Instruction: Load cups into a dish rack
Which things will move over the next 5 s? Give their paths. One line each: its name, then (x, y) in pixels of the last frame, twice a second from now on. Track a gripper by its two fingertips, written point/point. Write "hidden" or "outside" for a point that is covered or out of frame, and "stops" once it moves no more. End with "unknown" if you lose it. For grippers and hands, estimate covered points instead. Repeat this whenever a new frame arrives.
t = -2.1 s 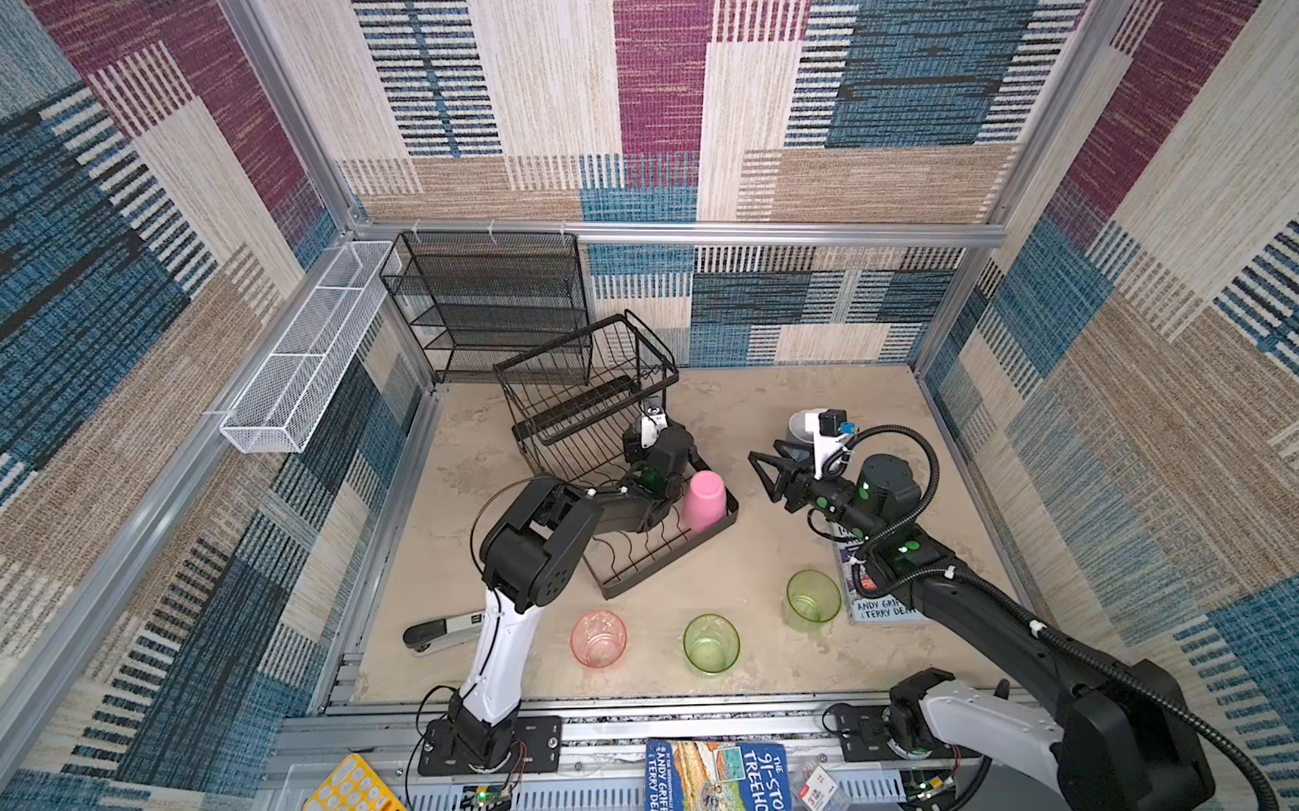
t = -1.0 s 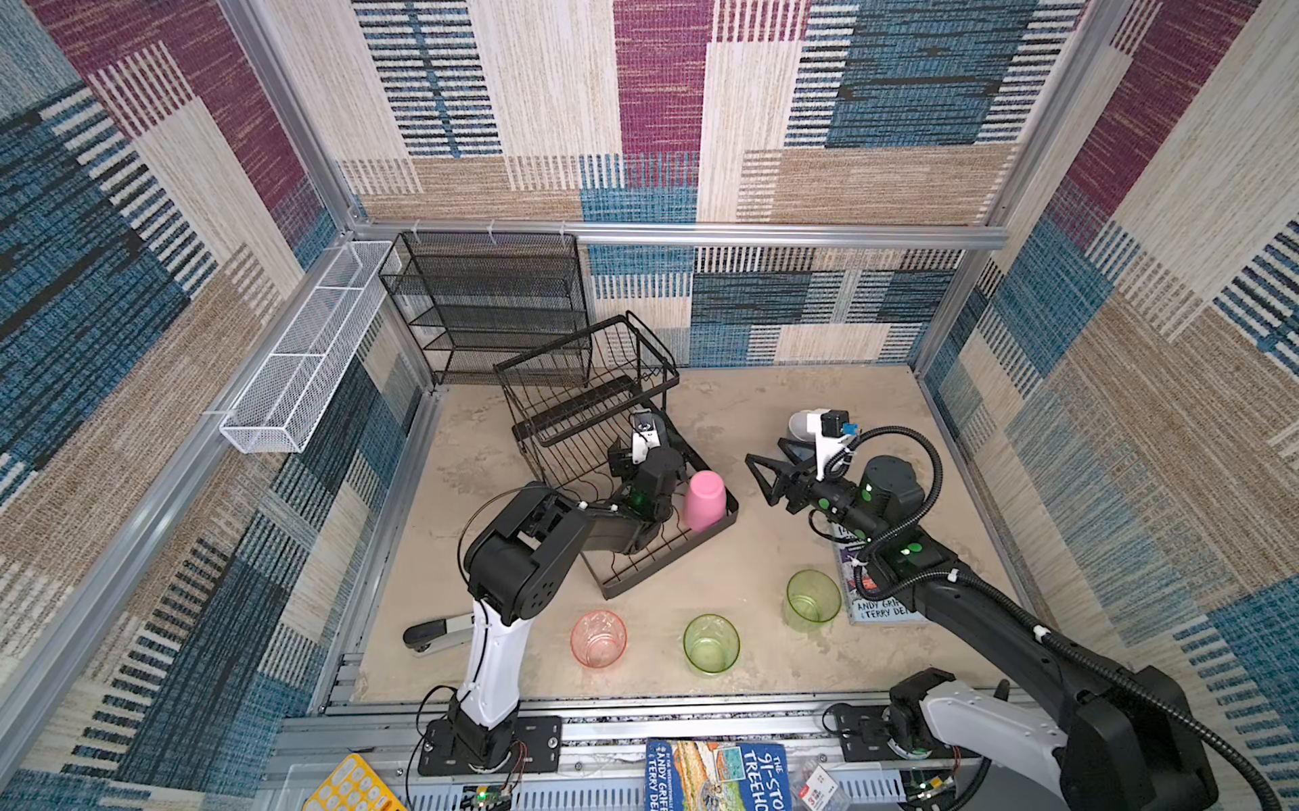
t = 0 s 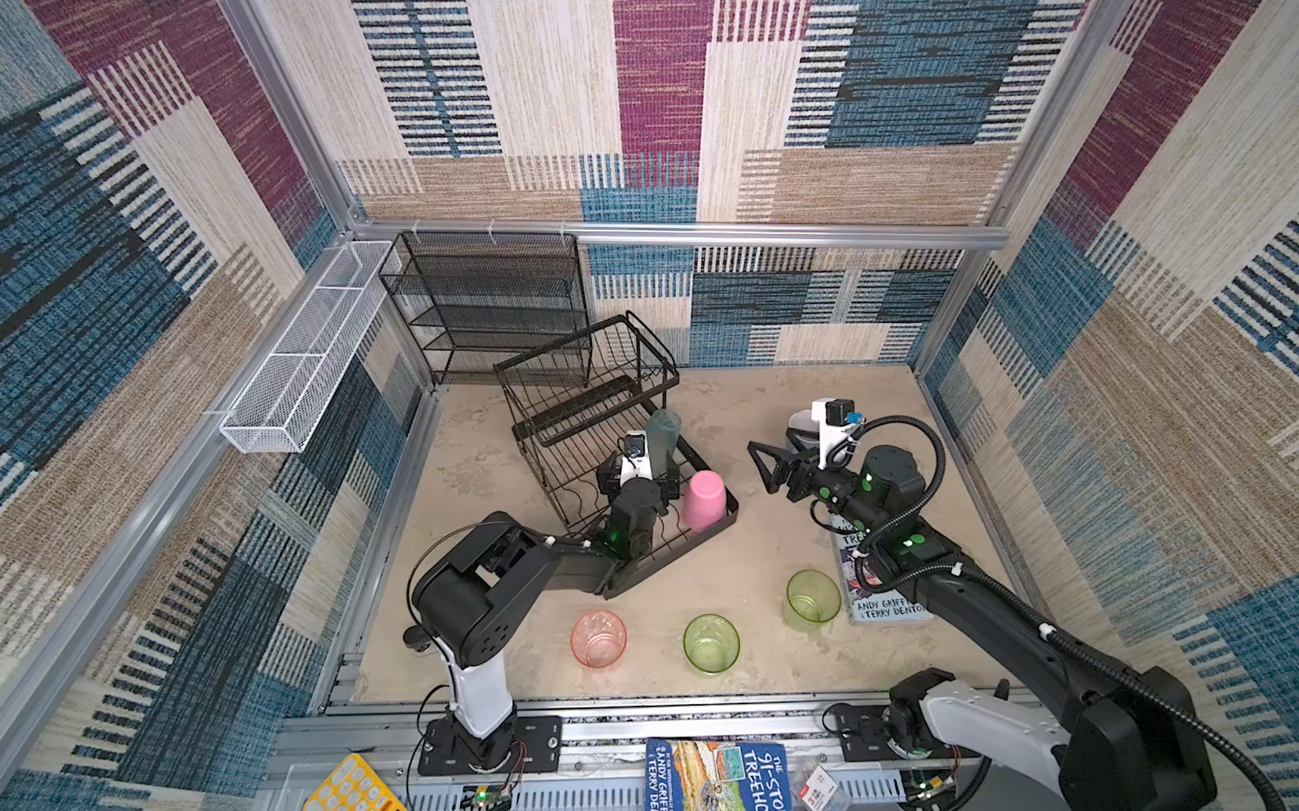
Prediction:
robot's left gripper: (618, 453)/(668, 454) (613, 466)/(657, 468) (589, 488)/(633, 491) (553, 511)/(603, 511) (541, 505)/(594, 505) (511, 491)/(570, 494) (527, 501)/(581, 515) stops
robot's right gripper: (750, 445)/(786, 433) (753, 430)/(788, 426) (722, 430)/(752, 426) (689, 439)/(721, 425) (669, 422)/(700, 408) (660, 419)/(689, 405) (654, 418)/(681, 403) (651, 421)/(677, 405) (647, 428)/(671, 412) (639, 435)/(664, 416) (634, 426)/(663, 408)

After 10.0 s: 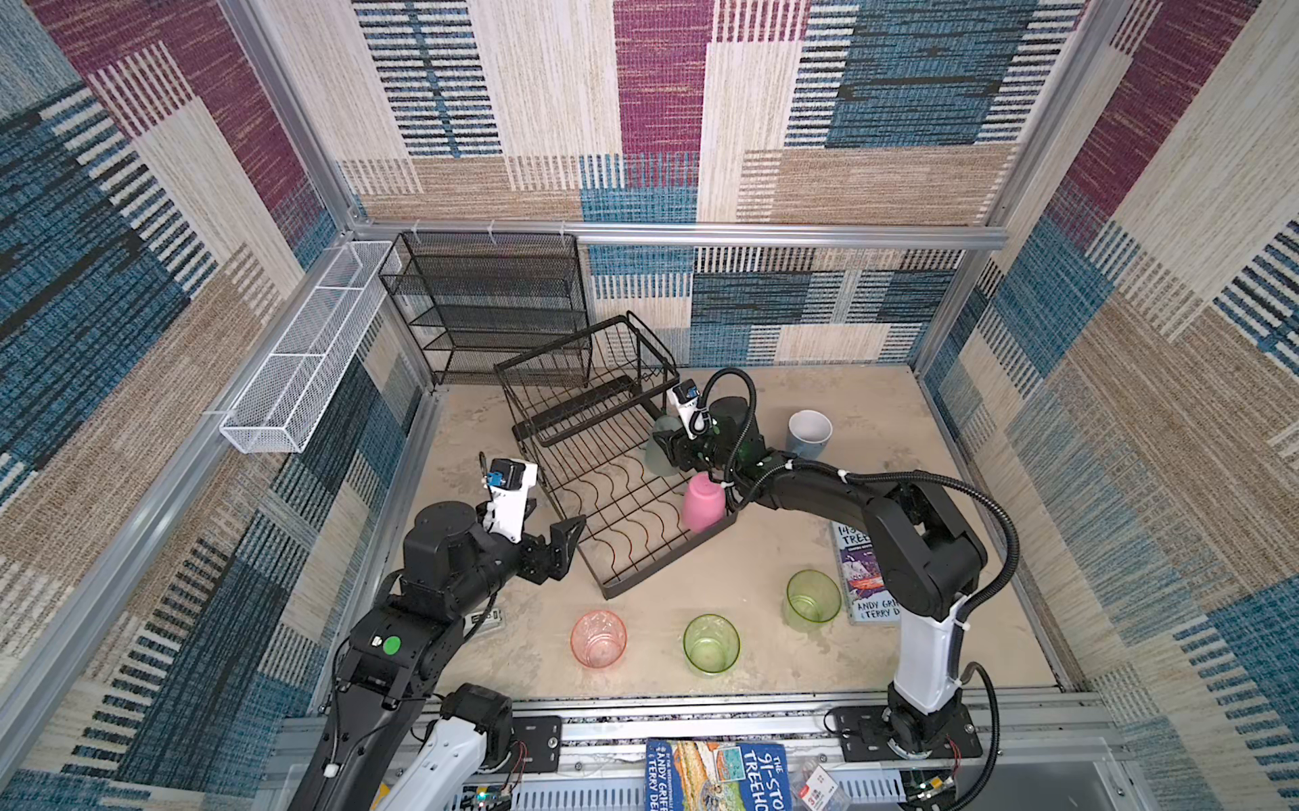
light blue mug: (806, 438) (806, 438) (806, 438) (806, 438) hidden (806, 438) (806, 438) (806, 438) (804, 443) (800, 426) (795, 402)
robot's left gripper: (537, 502)/(585, 519) (536, 502)/(584, 518) (536, 502)/(584, 519) (537, 503)/(586, 520) (537, 503)/(586, 520) (539, 504)/(588, 521) (541, 504)/(588, 521) (539, 504)/(587, 520) (540, 504)/(588, 519) (559, 493)/(602, 498) (617, 489)/(649, 480)
robot's right gripper: (657, 433)/(680, 419) (661, 440)/(684, 425) (659, 444)/(686, 426) (658, 438)/(695, 415) (713, 417)/(752, 408) (815, 414)/(844, 425) (820, 430)/(843, 443) (820, 436)/(831, 443) (823, 449)/(826, 451) (821, 432)/(824, 434) (820, 406)/(822, 407)

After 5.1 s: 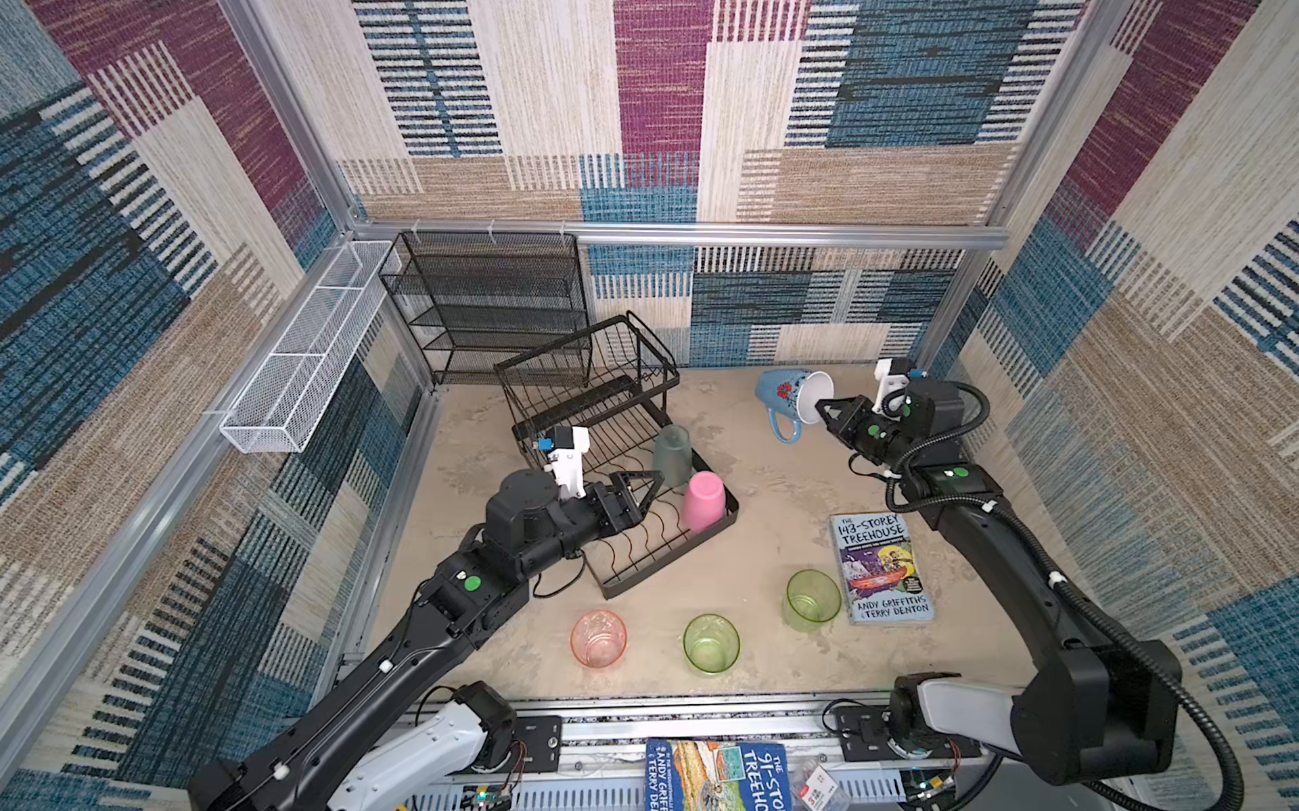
light blue mug: (794, 397) (785, 383) (791, 372) stops
robot's left gripper: (631, 487)/(661, 476) (694, 447)/(723, 435) (733, 405)/(756, 395) (753, 395)/(767, 379) (776, 406)/(784, 386) (786, 401)/(790, 385) (789, 400)/(792, 390) (790, 397)/(792, 390) (790, 396)/(792, 390) (788, 393)/(791, 389) (781, 390)/(785, 386)

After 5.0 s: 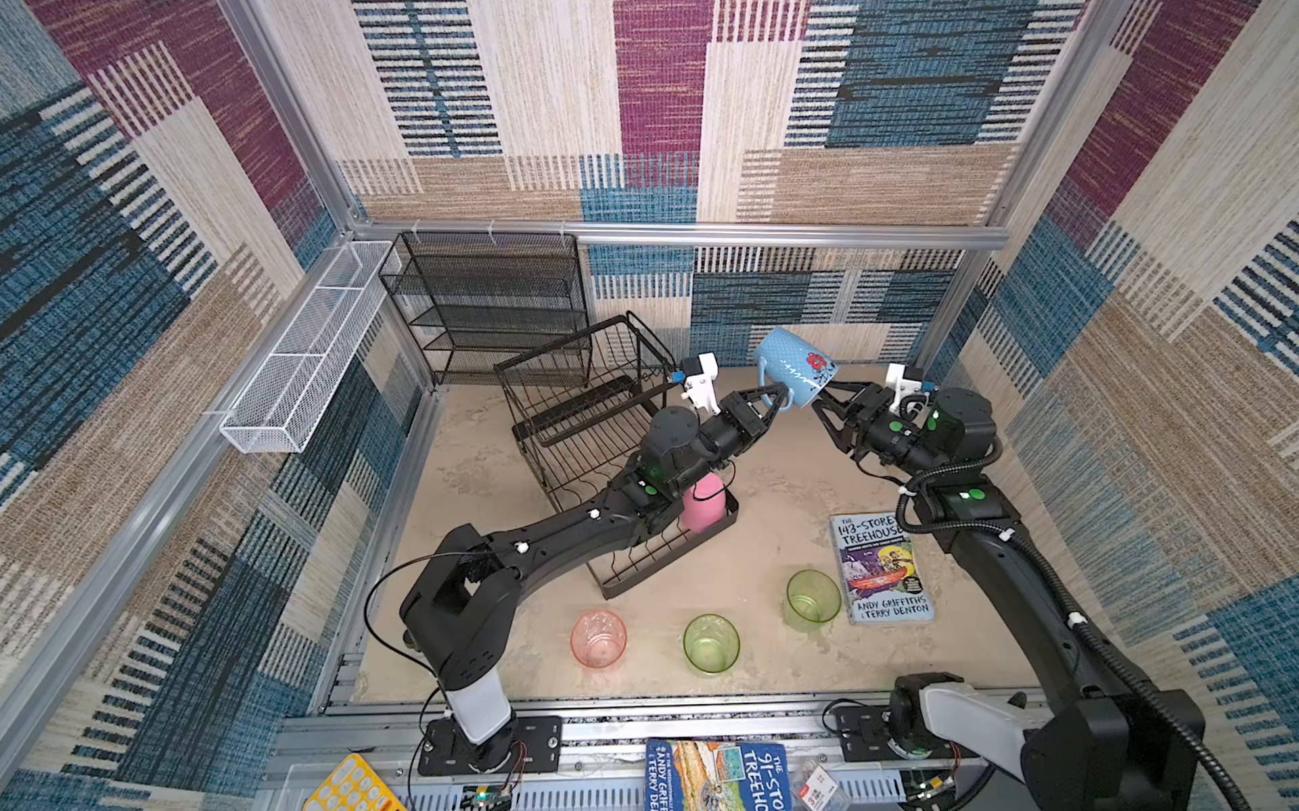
light blue mug: (796, 365) (779, 369) (739, 395) (699, 423) (666, 459) (641, 489) (636, 485) (630, 469) (625, 451) (623, 443) (621, 438)
robot's left gripper: (782, 391)/(786, 387) (766, 393)/(770, 390) (727, 420)/(733, 418) (687, 447)/(694, 445) (655, 481)/(663, 480) (634, 512)/(642, 512) (631, 509)/(640, 510) (628, 491)/(638, 491) (624, 470)/(633, 469) (625, 459)/(633, 458) (622, 451)/(630, 450)
robot's right gripper: (815, 383)/(814, 402) (823, 391)/(825, 409) (834, 394)/(840, 410) (835, 395)/(842, 411) (831, 394)/(840, 409) (828, 396)/(838, 410) (825, 402)/(836, 415) (821, 408)/(833, 420) (813, 412)/(826, 423) stops

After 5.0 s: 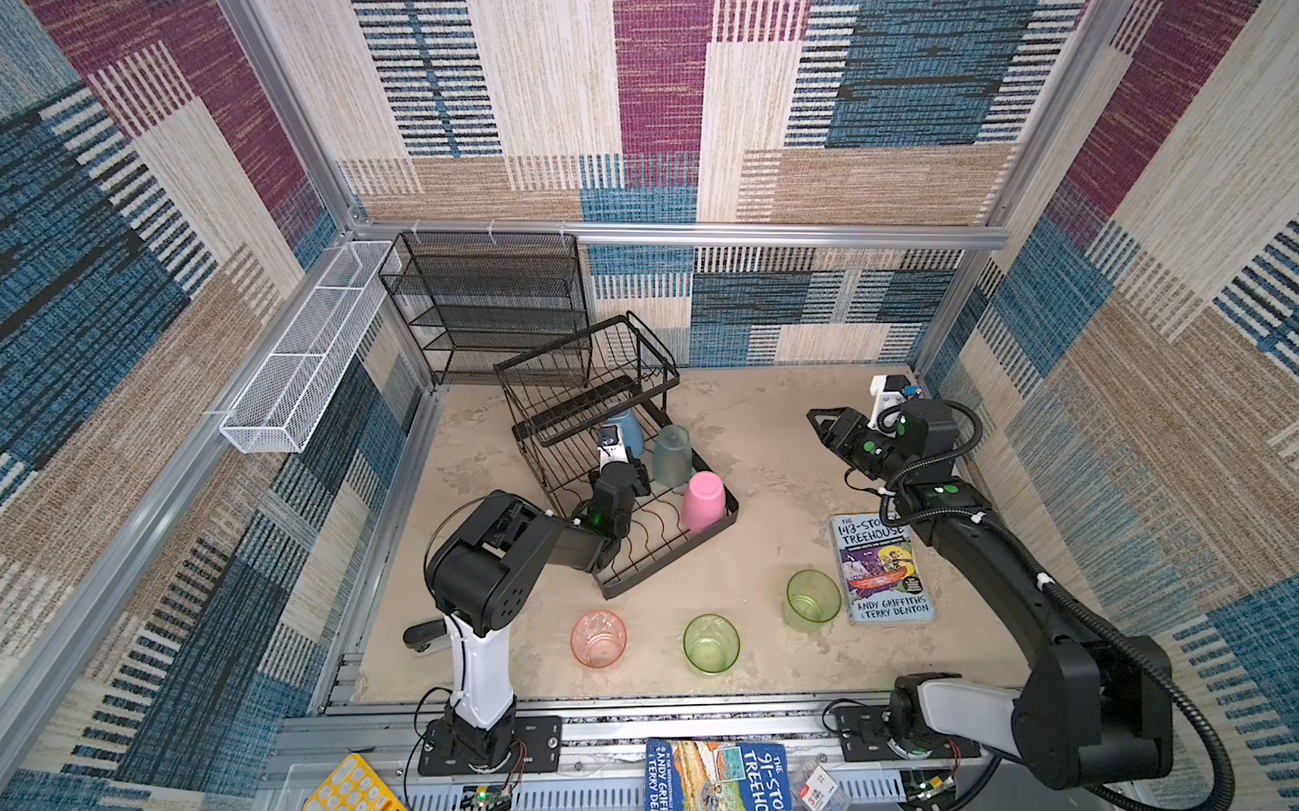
robot's left gripper: (622, 450)/(630, 449) (622, 444)/(630, 444) (620, 444)/(632, 443) (619, 444)/(638, 443) (613, 450)/(644, 447) (608, 461)/(642, 459) (614, 474)/(648, 474) (612, 481)/(649, 485) (594, 506)/(632, 510) (592, 525)/(629, 528) (590, 528)/(628, 531)
robot's right gripper: (809, 413)/(822, 424) (809, 415)/(822, 425) (810, 415)/(823, 426) (811, 414)/(824, 425) (801, 416)/(818, 428) (771, 435)/(795, 444) (747, 454)/(775, 457) (714, 501)/(745, 492) (708, 557)/(735, 538) (706, 592)/(730, 572) (718, 626)/(739, 606)

